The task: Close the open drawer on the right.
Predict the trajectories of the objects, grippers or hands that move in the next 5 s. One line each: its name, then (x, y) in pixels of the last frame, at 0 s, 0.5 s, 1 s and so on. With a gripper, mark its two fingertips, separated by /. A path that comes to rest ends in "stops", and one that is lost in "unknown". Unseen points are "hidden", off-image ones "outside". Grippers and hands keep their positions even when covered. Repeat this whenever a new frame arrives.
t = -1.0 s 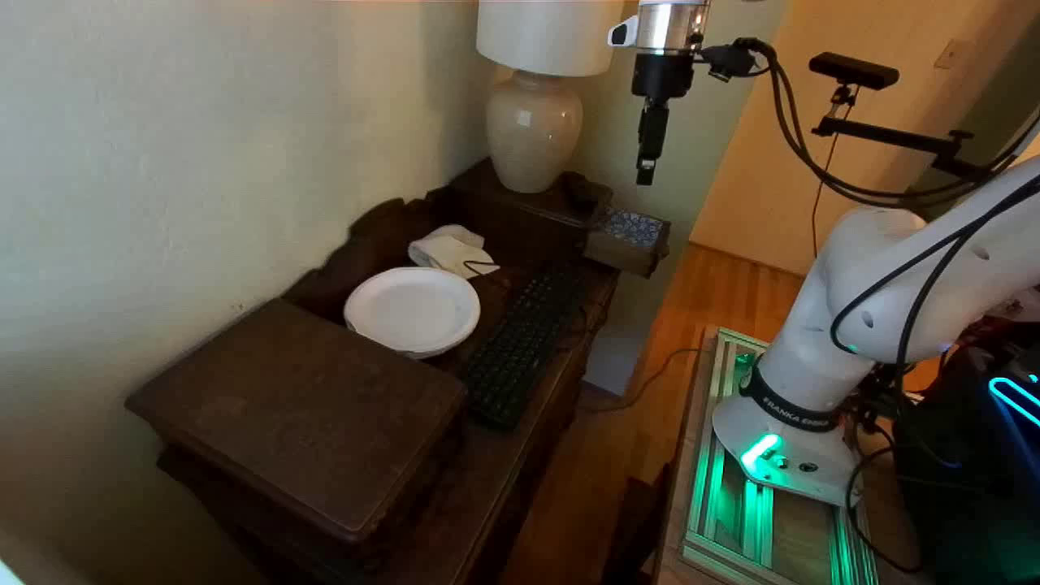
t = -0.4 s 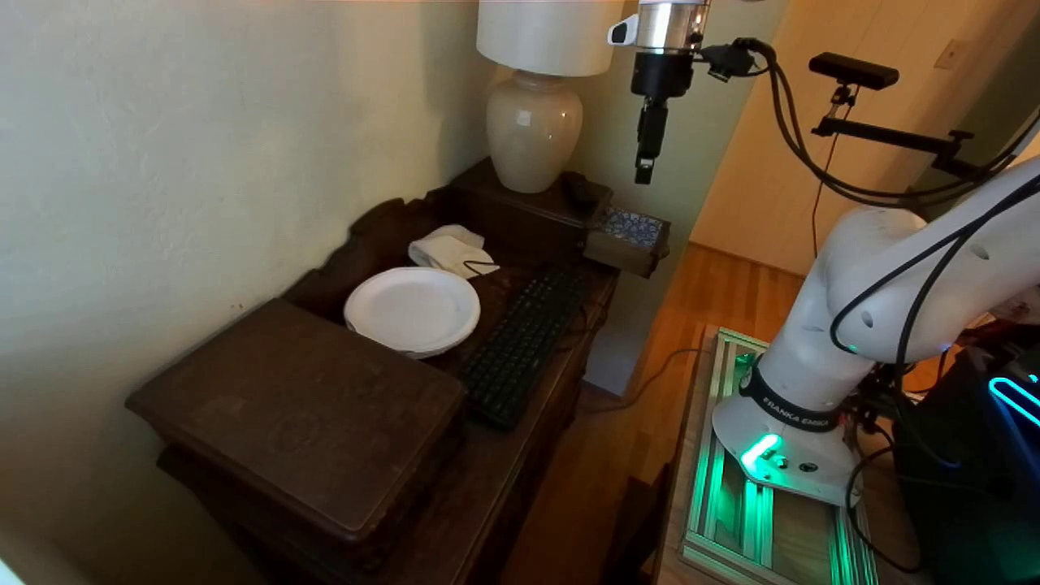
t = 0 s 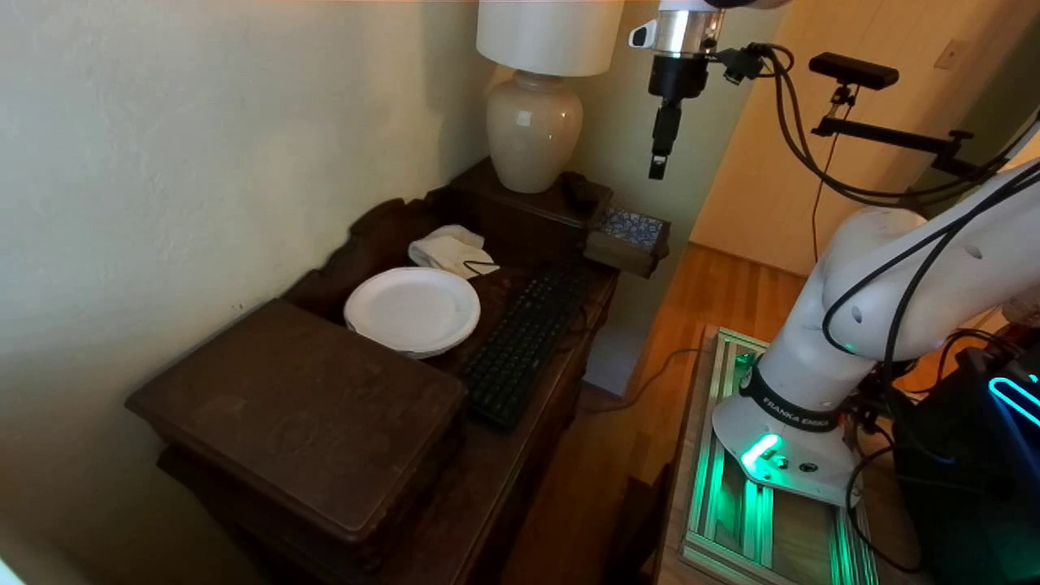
gripper: (661, 162)/(657, 177) (680, 179)/(670, 192) (679, 183)/(669, 196) (678, 194)/(669, 207) (690, 215)/(679, 229) (688, 231)/(679, 244) (666, 241)/(663, 246) (663, 243)/(663, 244) (666, 235)/(666, 235) (686, 230)/(686, 231) (684, 238)/(684, 239)

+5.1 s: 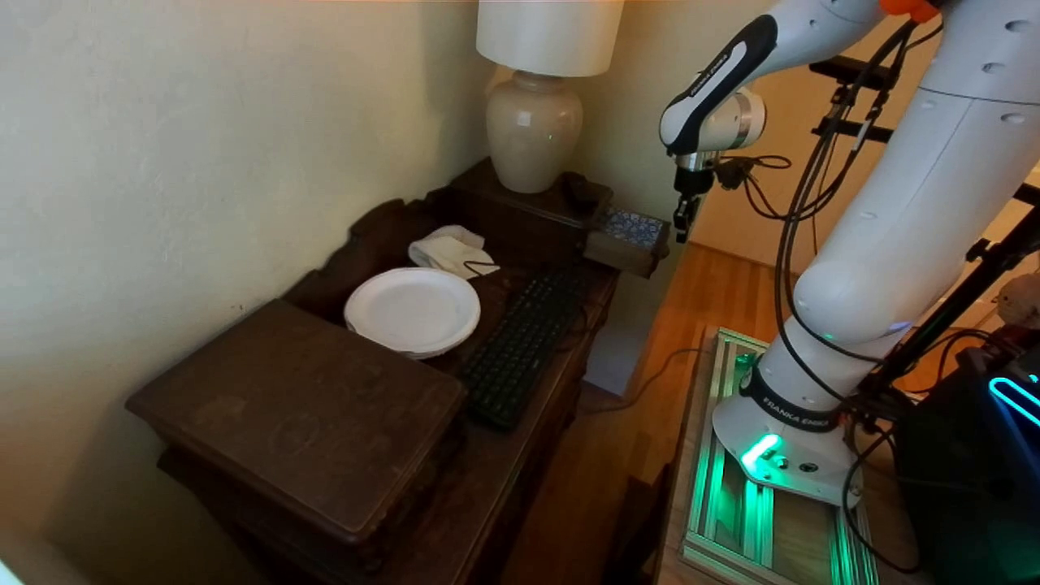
small wooden drawer with blue patterned lining: (626, 242) (626, 242) (626, 242) (608, 235) (587, 228) (581, 225) (575, 222) stops
gripper: (683, 240)/(683, 240) (678, 245)/(678, 245) (671, 247)/(671, 248) (648, 243)/(648, 243) (625, 236)/(625, 236) (604, 230)/(604, 230) (601, 229)/(601, 229) (603, 230)/(603, 230) (635, 229)/(635, 229) (659, 207)/(656, 209) (670, 160)/(654, 167)

